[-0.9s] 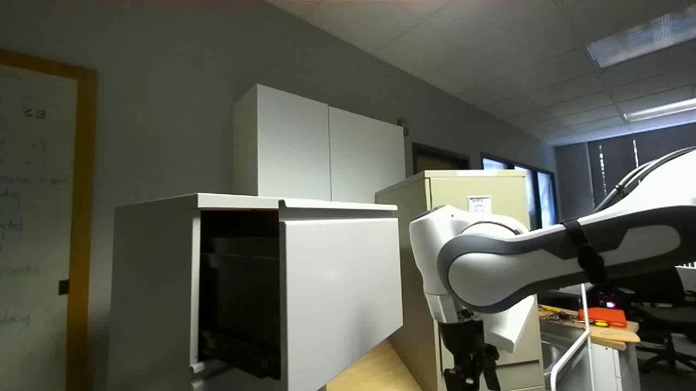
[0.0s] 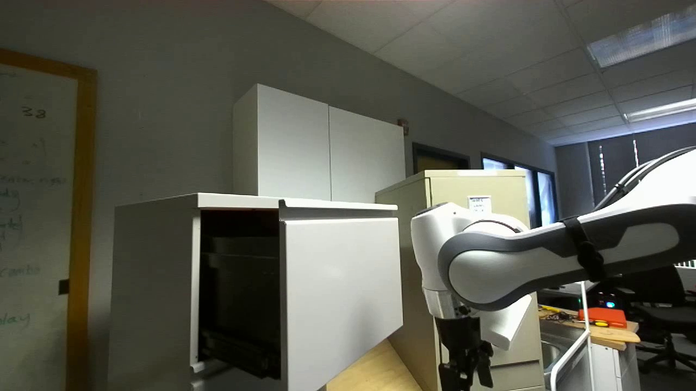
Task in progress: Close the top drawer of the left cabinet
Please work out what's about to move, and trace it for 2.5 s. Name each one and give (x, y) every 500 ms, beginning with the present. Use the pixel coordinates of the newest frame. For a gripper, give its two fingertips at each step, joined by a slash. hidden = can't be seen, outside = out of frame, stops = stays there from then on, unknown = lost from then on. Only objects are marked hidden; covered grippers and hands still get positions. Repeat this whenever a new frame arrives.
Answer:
white cabinet drawer: (304, 289) (304, 289) (304, 289) (301, 289) (287, 287) (269, 284)
gripper: (486, 385)/outside (437, 341)/(417, 363) (386, 289)/(377, 294) (355, 263)/(354, 263) (330, 260)/(328, 261) (291, 256)/(288, 256)

